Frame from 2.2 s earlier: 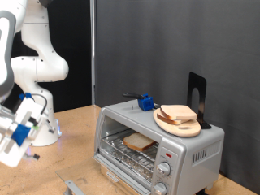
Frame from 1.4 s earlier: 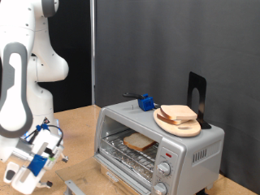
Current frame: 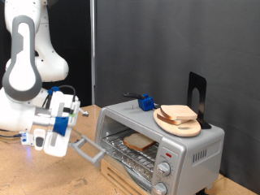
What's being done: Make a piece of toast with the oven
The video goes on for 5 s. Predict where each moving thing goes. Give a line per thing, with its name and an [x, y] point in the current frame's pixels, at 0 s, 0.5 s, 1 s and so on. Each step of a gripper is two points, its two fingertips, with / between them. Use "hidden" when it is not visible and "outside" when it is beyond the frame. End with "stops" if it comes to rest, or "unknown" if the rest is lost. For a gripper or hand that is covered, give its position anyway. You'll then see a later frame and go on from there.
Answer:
glass oven door: [108, 160] [115, 156] [121, 152] [127, 149] stops
gripper: [82, 141]/[87, 118] [97, 126]/[101, 104] [105, 121]/[111, 99] [88, 125]/[96, 103] [83, 122]/[90, 99] [81, 126]/[90, 103] [88, 130]/[95, 105] [92, 147]/[102, 121] [102, 152]/[110, 126] [107, 158]/[113, 130] [120, 178]/[126, 149]

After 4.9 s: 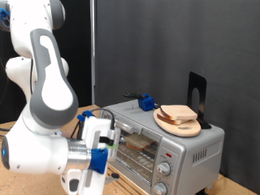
gripper: [118, 174]/[124, 145] [123, 186]/[130, 158] outside/[135, 172] outside/[143, 182] outside/[151, 181] outside/[159, 179] outside/[160, 178] [157, 191]/[159, 183] [157, 191]/[158, 187] stops

